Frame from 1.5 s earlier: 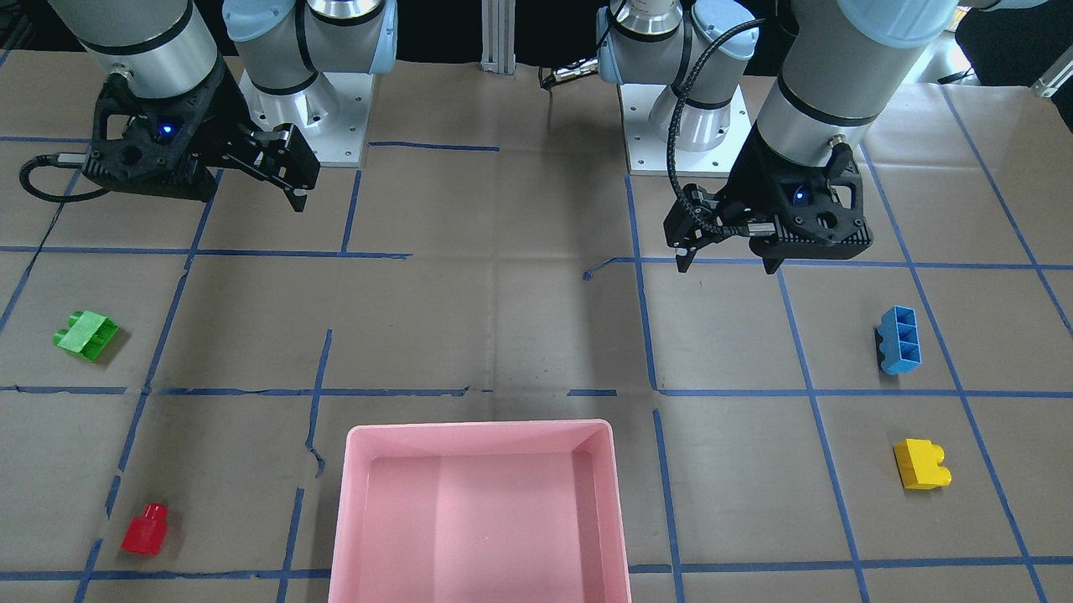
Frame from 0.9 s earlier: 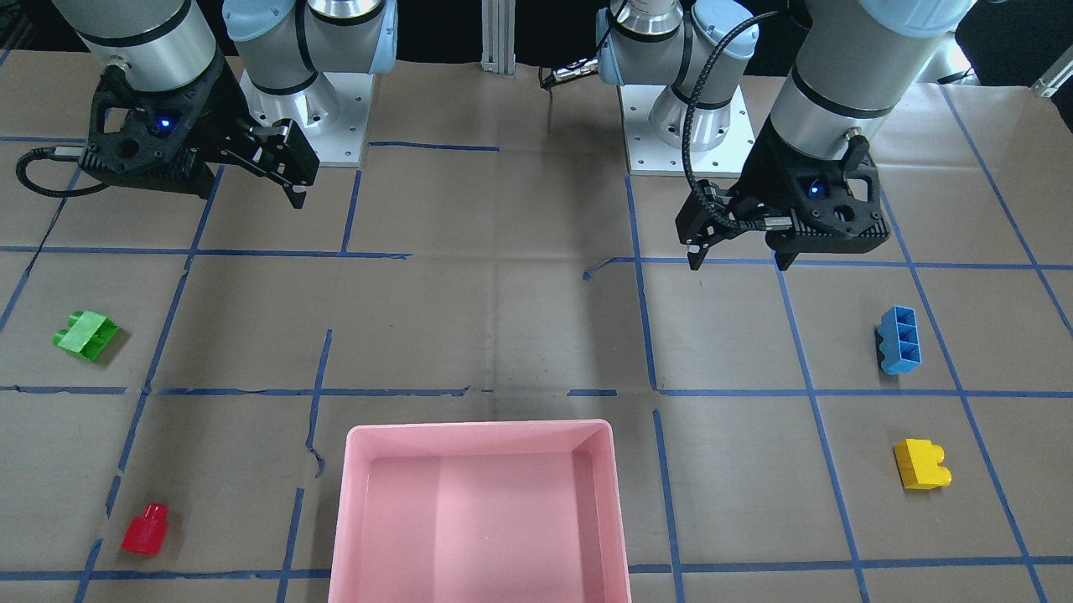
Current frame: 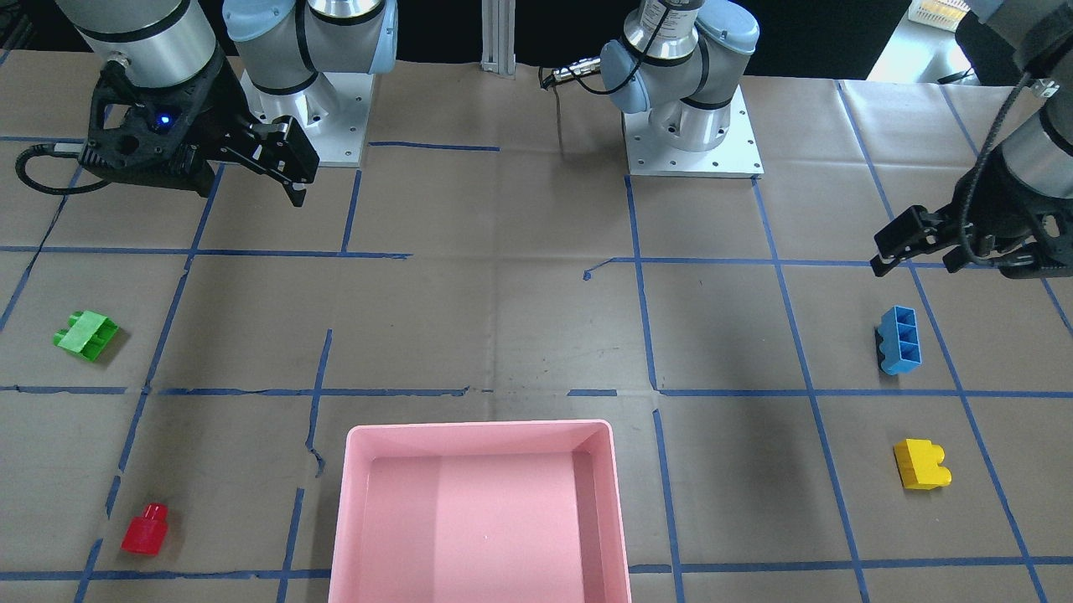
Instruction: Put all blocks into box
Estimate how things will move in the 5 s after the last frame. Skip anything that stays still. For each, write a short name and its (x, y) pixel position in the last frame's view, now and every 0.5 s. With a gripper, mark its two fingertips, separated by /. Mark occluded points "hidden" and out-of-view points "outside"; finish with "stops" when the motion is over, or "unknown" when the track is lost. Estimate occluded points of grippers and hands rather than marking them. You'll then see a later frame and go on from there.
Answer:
blue block: (899, 340) (899, 340) (899, 340) (900, 342) (906, 349) (913, 357) hidden hidden hidden hidden (543, 524)
robot's left gripper: (946, 267)/(880, 269) (996, 295)/(935, 282) (978, 338)/(921, 320) (942, 358)/(889, 338) (925, 363)/(880, 345) (918, 368)/(897, 360) (895, 425)/(869, 413) (771, 489)/(741, 477) (596, 539)/(566, 527) (565, 536)/(522, 516) (680, 518)/(603, 494)
robot's right gripper: (299, 201)/(215, 192) (299, 200)/(215, 191) (299, 201)/(215, 192) (276, 206)/(190, 199) (147, 216)/(59, 213) (11, 222)/outside (2, 273)/outside (62, 306)/(8, 285) (100, 330)/(50, 309) (108, 340)/(59, 320) (104, 344)/(61, 326)

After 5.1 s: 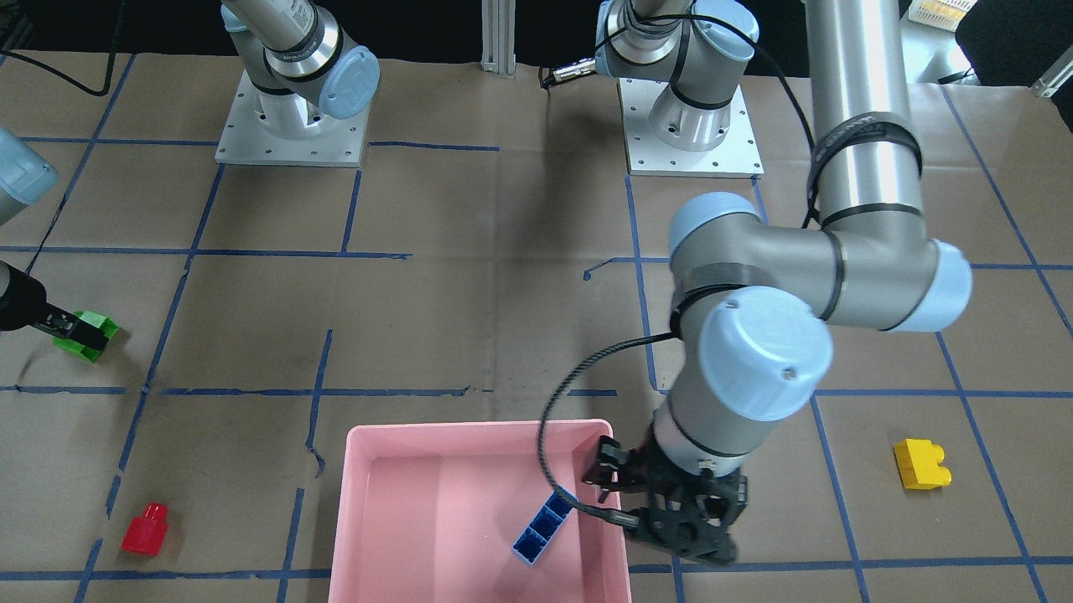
yellow block: (920, 464) (920, 464) (920, 464) (920, 464) (920, 464) (869, 477) (780, 500) (691, 523) (611, 523) (545, 521) (545, 521)
green block: (86, 335) (63, 338) (41, 342) (129, 370) (222, 399) (289, 432) (338, 467) (387, 502) (394, 508) stops
robot's left gripper: (723, 511)/(645, 493) (902, 468)/(834, 473) (981, 465)/(917, 466) (961, 476)/(899, 471) (939, 472)/(899, 469) (941, 470)/(900, 467) (889, 494)/(845, 494) (729, 521)/(681, 527) (593, 516)/(544, 517) (594, 470)/(520, 470) (641, 348)/(561, 349)
robot's right gripper: (103, 344)/(63, 327) (94, 344)/(62, 330) (45, 356)/(9, 342) (23, 388)/outside (179, 413)/(127, 401) (400, 434)/(354, 423) (438, 490)/(394, 481) (421, 493)/(351, 475) (308, 486)/(237, 466) (174, 514)/(105, 498) (185, 517)/(124, 502)

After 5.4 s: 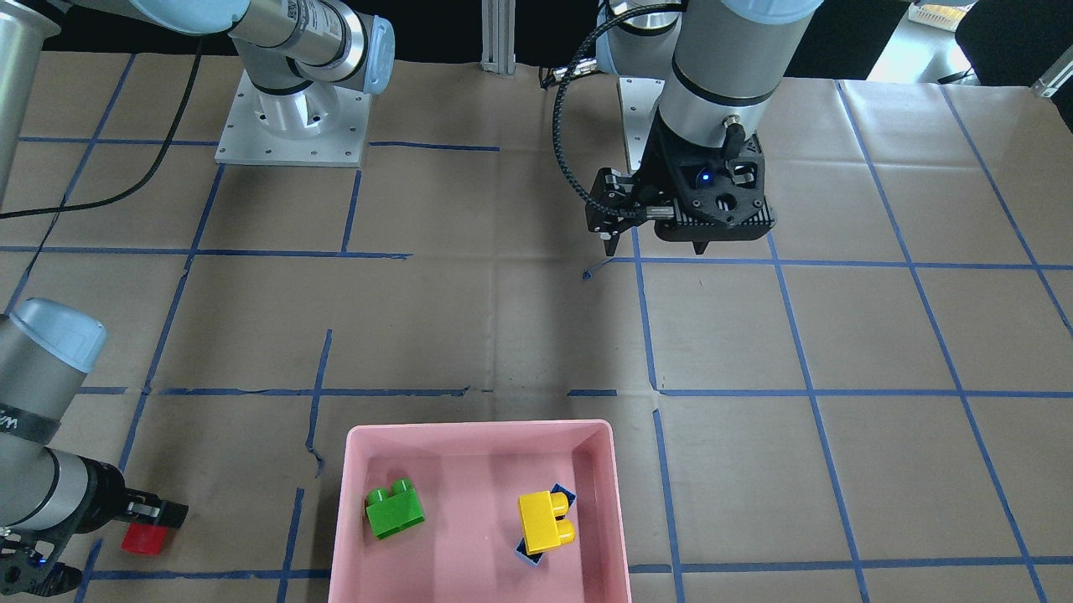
red block: (146, 529) (130, 542) (114, 554) (130, 561) (231, 556) (333, 550) (412, 548) (410, 554) stops
robot's left gripper: (691, 252)/(611, 253) (734, 210)/(656, 210) (770, 209)/(692, 209) (776, 215)/(697, 214) (781, 214)/(701, 212) (783, 202)/(703, 201) stops
robot's right gripper: (184, 515)/(134, 502) (160, 522)/(139, 517) (117, 545)/(95, 540) (189, 531)/(162, 529) (393, 506)/(367, 507) (453, 513)/(419, 516) (443, 511)/(365, 515) (357, 421)/(270, 423) (315, 283)/(229, 283) (316, 219)/(232, 217) (310, 223)/(224, 219)

